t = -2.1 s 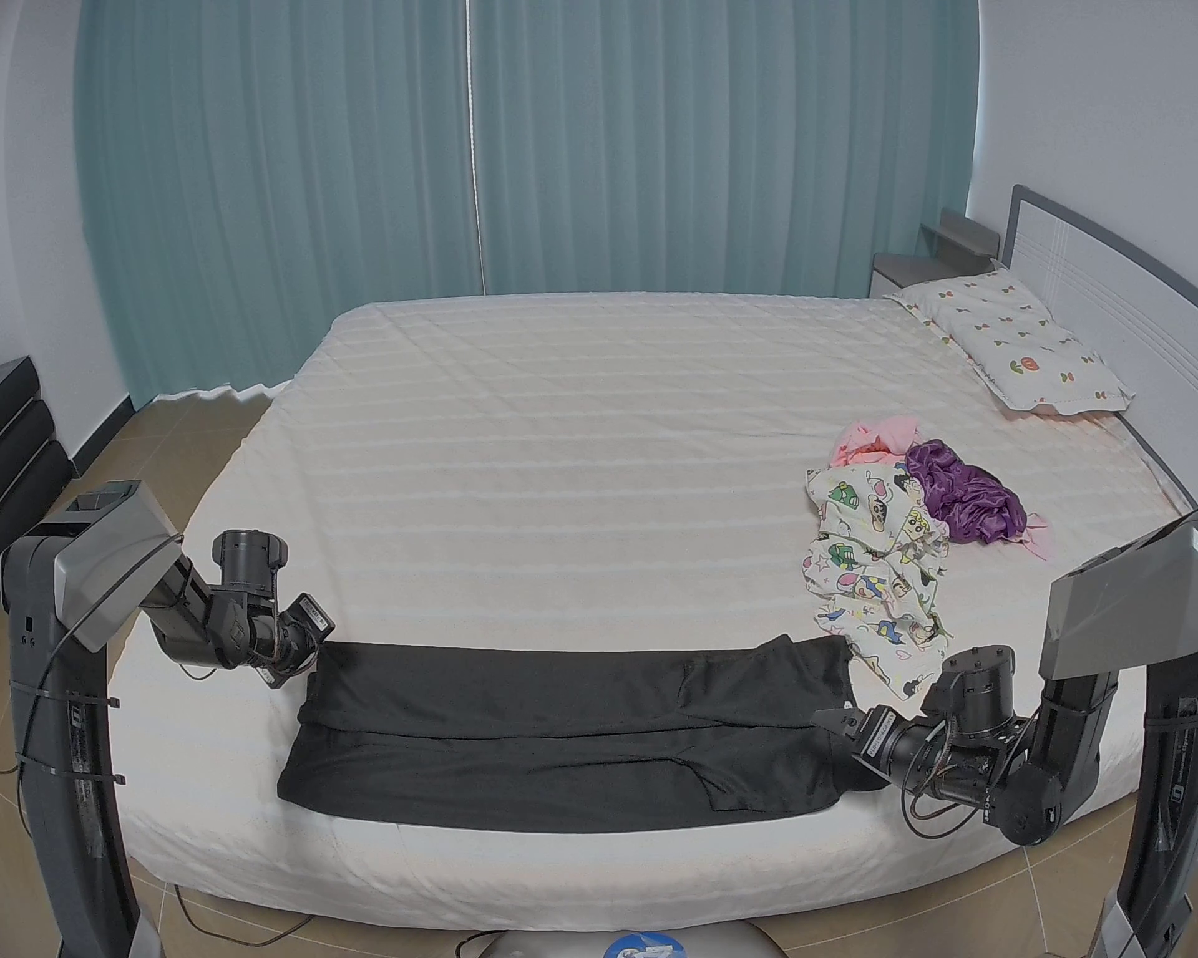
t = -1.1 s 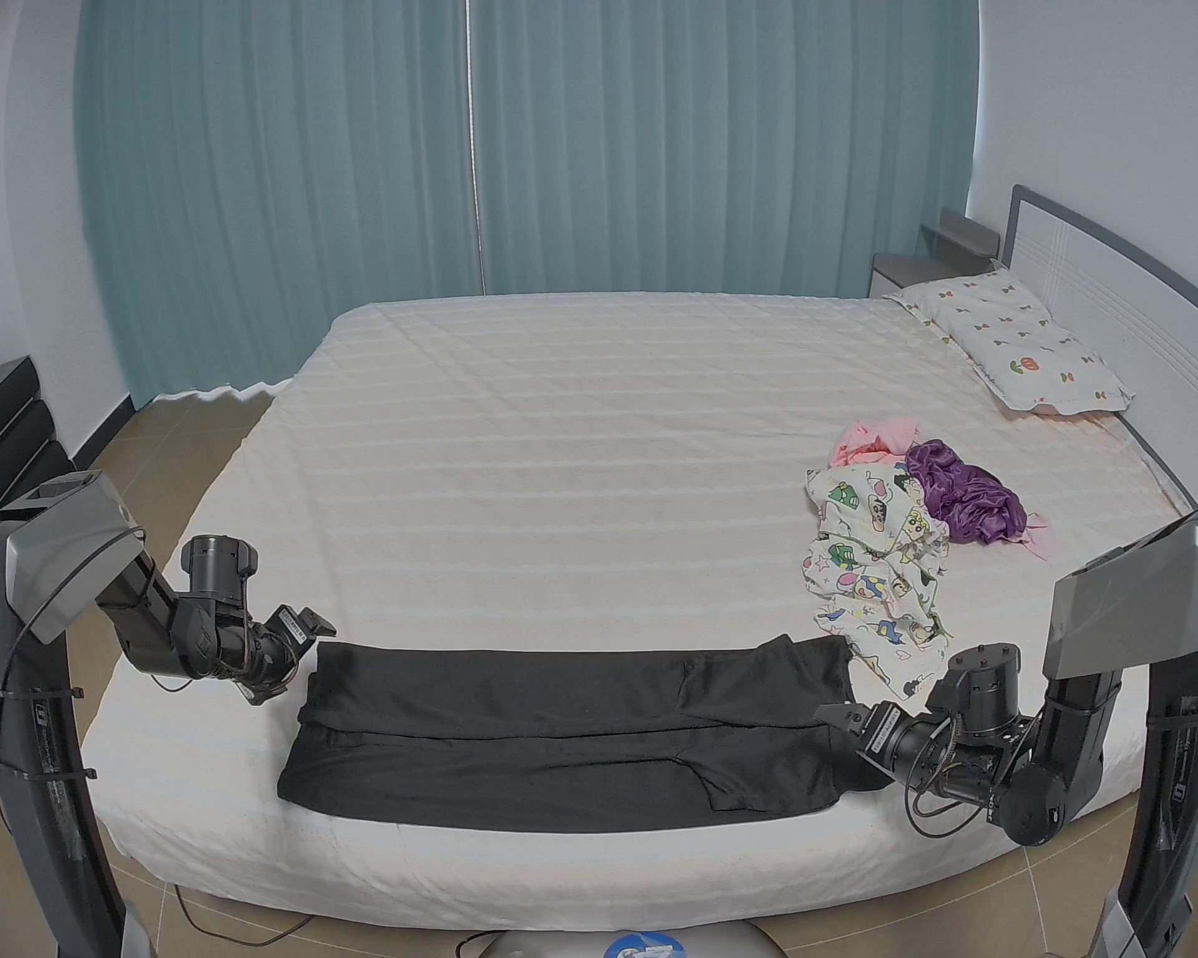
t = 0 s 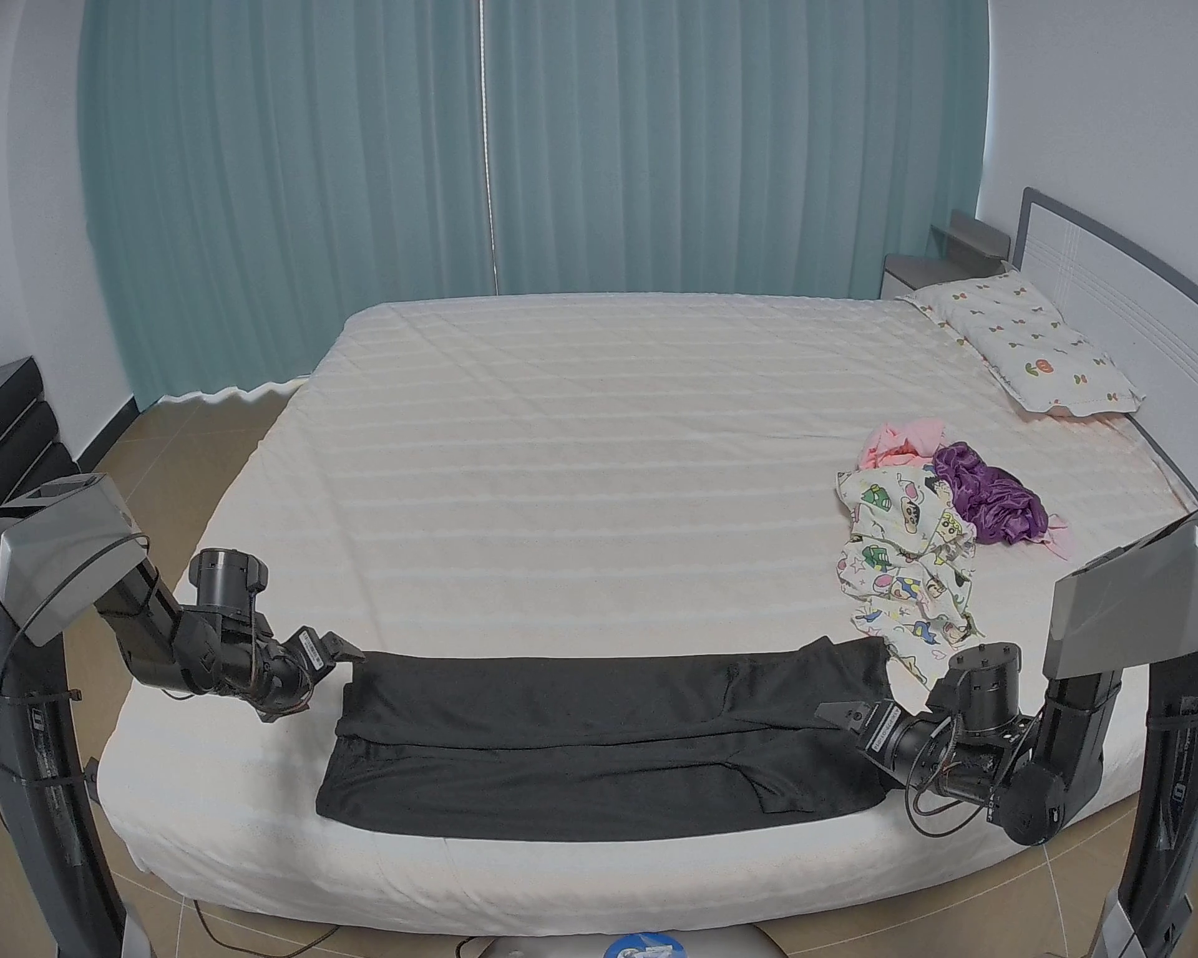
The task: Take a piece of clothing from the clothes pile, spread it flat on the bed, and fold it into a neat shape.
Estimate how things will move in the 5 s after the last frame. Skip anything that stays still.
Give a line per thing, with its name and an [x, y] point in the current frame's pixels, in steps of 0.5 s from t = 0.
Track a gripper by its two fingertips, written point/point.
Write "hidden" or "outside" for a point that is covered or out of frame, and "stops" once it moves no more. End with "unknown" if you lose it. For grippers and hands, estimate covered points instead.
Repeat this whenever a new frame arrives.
black trousers: [616, 745] [616, 765] [616, 771] [616, 771] [616, 766] [614, 741] [614, 720] [604, 717] [592, 718] stops
robot's left gripper: [308, 703]/[362, 658] [313, 707]/[370, 667] [322, 748]/[387, 728] [324, 751]/[390, 732] [321, 749]/[386, 726] [318, 738]/[382, 714] [318, 737]/[382, 712] [322, 716]/[384, 686] [310, 685]/[373, 656] [314, 698]/[379, 677] [325, 702]/[391, 689]

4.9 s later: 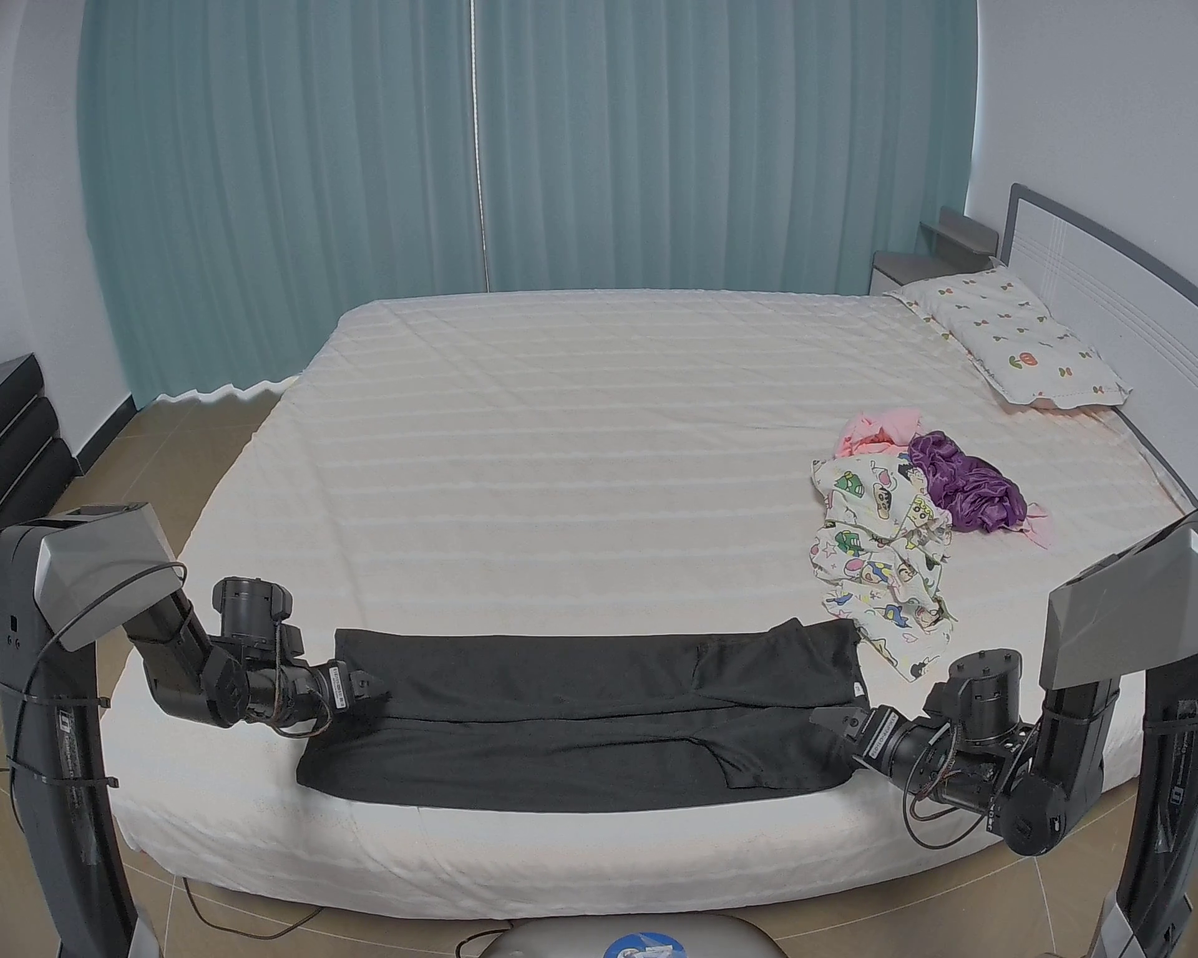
black trousers: [590, 718] [590, 718] [590, 718] [590, 718] [584, 720] [569, 720] [533, 720] [486, 723] [468, 729] stops
robot's left gripper: [320, 702]/[386, 688] [354, 704]/[373, 701] [356, 696]/[362, 695] [353, 690]/[359, 689] [378, 681]/[385, 680] [418, 681]/[425, 680] [472, 679]/[480, 679] [527, 676]/[534, 674] [527, 684]/[594, 662] [477, 664]/[553, 615] [369, 693]/[422, 627]

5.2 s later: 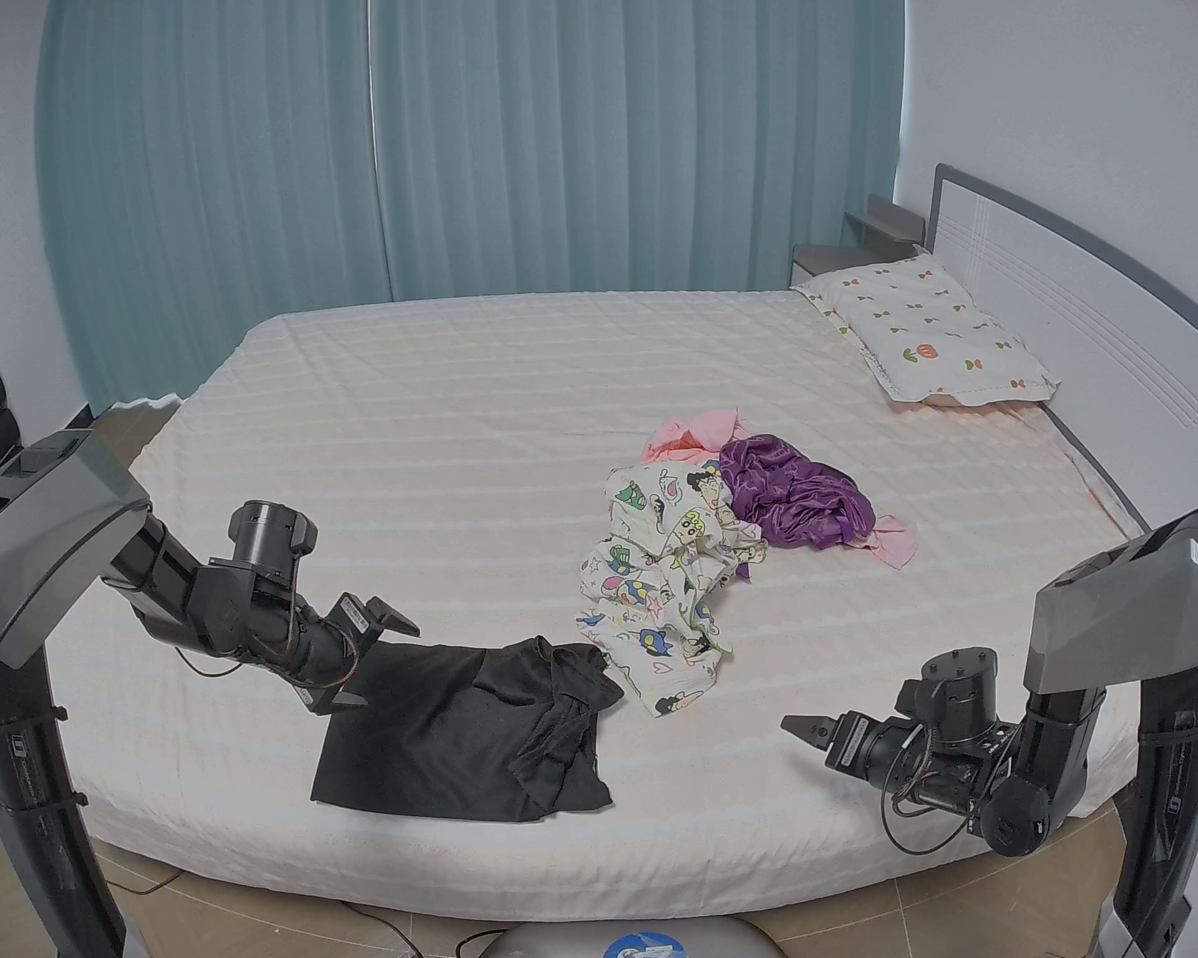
black trousers: [468, 732] [490, 732] [558, 734] [641, 736] [673, 742] stops
robot's left gripper: [361, 700]/[410, 633] [337, 691]/[378, 620] [330, 693]/[367, 621] stops
robot's right gripper: [784, 718]/[847, 743] [712, 719]/[791, 732] [684, 723]/[770, 732] [684, 740]/[772, 745] [720, 752]/[807, 753] [770, 763]/[856, 761] [832, 786]/[916, 776] [841, 730]/[924, 727] [752, 638]/[834, 644] [733, 658]/[775, 660] [781, 641]/[785, 642]

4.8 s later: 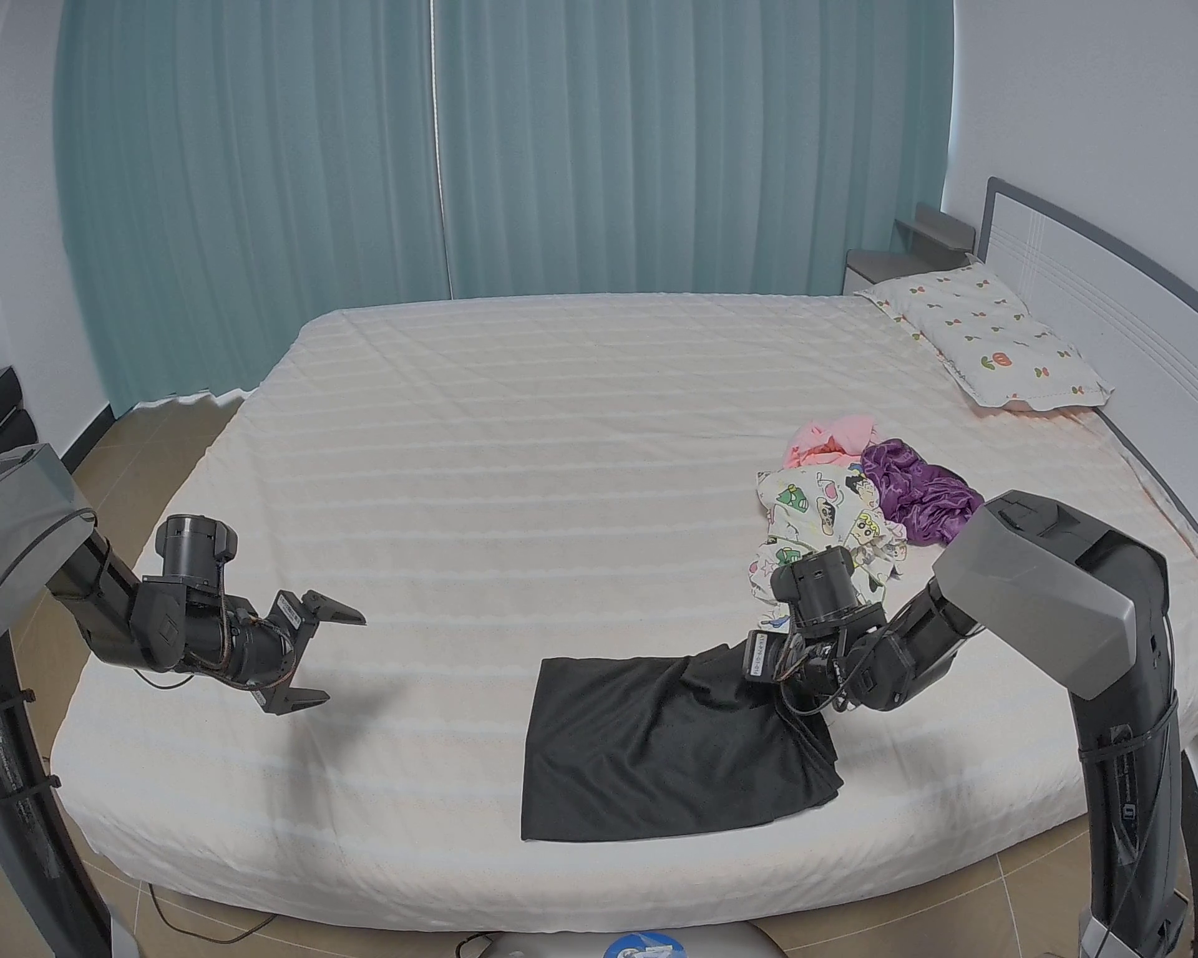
black trousers: [676, 745] [680, 741] [681, 741] [681, 741] [682, 741] [687, 741] [689, 741] [684, 725] stops
robot's right gripper: [773, 648]/[777, 649] [796, 639]/[800, 641] [796, 656]/[831, 670] [774, 614]/[835, 653] [806, 637]/[809, 640] [830, 639]/[832, 642] [806, 620]/[859, 664] [796, 704]/[858, 731] [811, 744]/[821, 748] [826, 768]/[830, 769] [800, 751]/[856, 769]

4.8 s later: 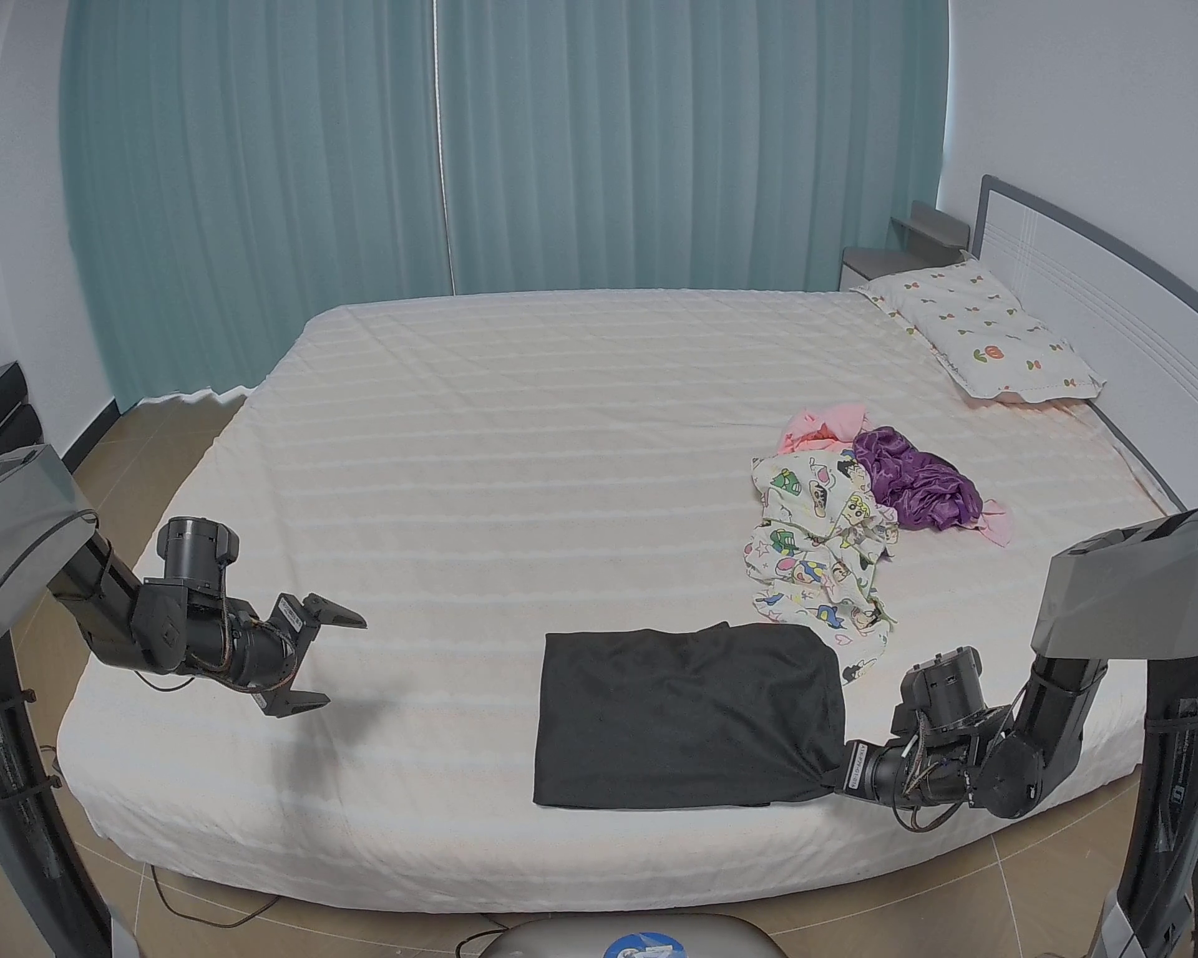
black trousers: [689, 718] [691, 718] [693, 733] [694, 747] [694, 752] [694, 752] [666, 754] [621, 753] [616, 745] stops
robot's left gripper: [328, 696]/[363, 623] [328, 697]/[364, 624] [328, 695]/[363, 622] [327, 695]/[363, 622] [327, 695]/[363, 622] [328, 694]/[363, 621] [349, 715]/[390, 644] [365, 732]/[412, 664] [397, 720]/[464, 677] [444, 719]/[520, 701] [465, 728]/[538, 712]
robot's right gripper: [825, 773]/[837, 777] [809, 701]/[867, 734] [805, 622]/[857, 664] [818, 655]/[821, 657] [822, 640]/[829, 647] [820, 638]/[867, 683] [854, 665]/[892, 717] [850, 694]/[890, 744] [844, 701]/[884, 750] [834, 708]/[876, 756] [831, 709]/[873, 757]

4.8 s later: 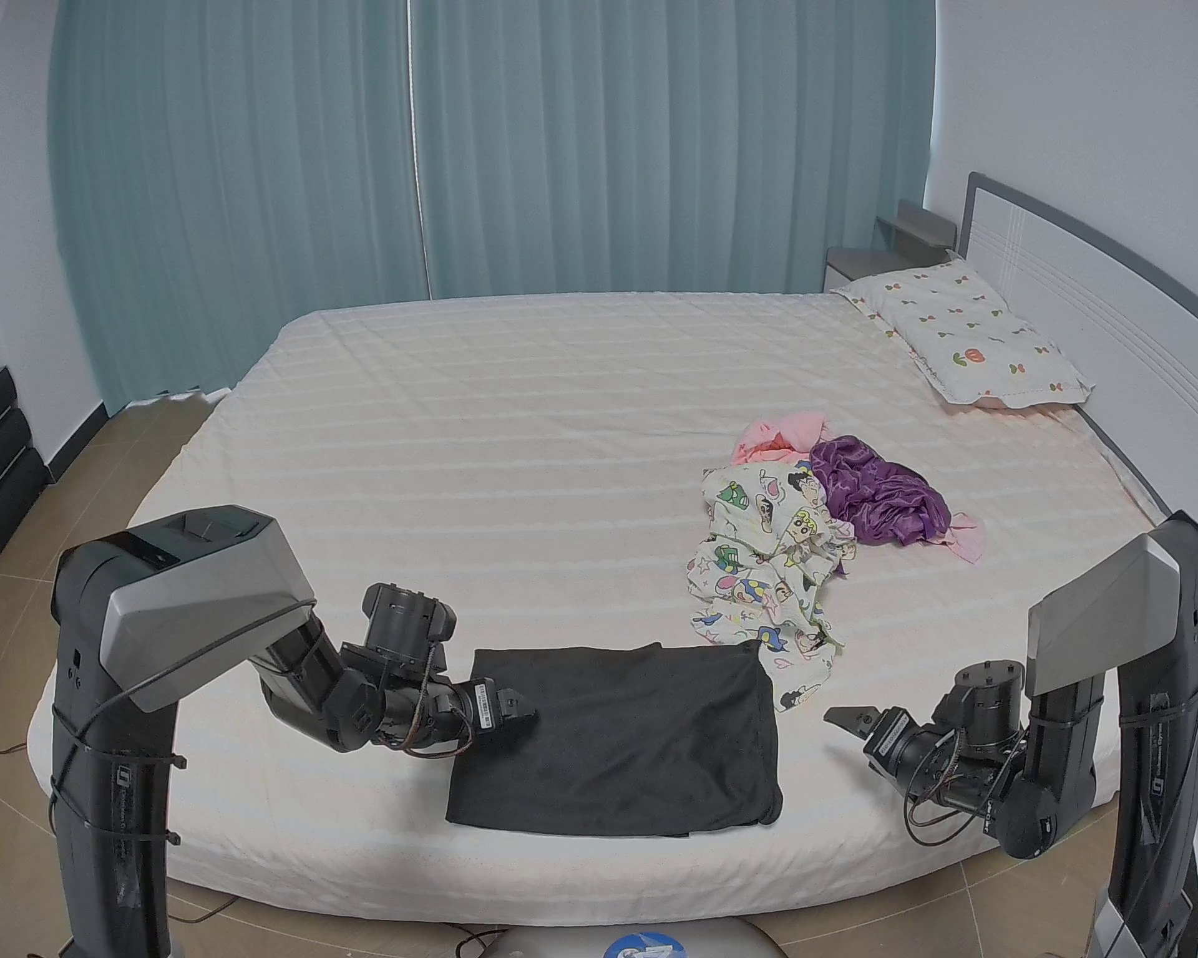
black trousers: [616, 741] [615, 742] [611, 743] [594, 745] [577, 747] [543, 753] [525, 758] [522, 763] [521, 769] stops
robot's left gripper: [454, 724]/[529, 708] [478, 728]/[546, 713] [497, 732]/[502, 731] [466, 719]/[471, 717] [442, 714]/[447, 712] [405, 718]/[410, 715] [388, 720]/[393, 717] [385, 730]/[392, 725] [346, 749]/[408, 708] [327, 730]/[382, 683] [324, 726]/[377, 678]
robot's right gripper: [831, 709]/[873, 757] [831, 709]/[873, 757] [831, 709]/[873, 757] [831, 710]/[872, 758] [831, 711]/[872, 759] [830, 712]/[872, 760] [830, 713]/[872, 761] [819, 716]/[863, 761] [717, 766]/[780, 787] [625, 812]/[698, 818] [658, 829]/[670, 829]

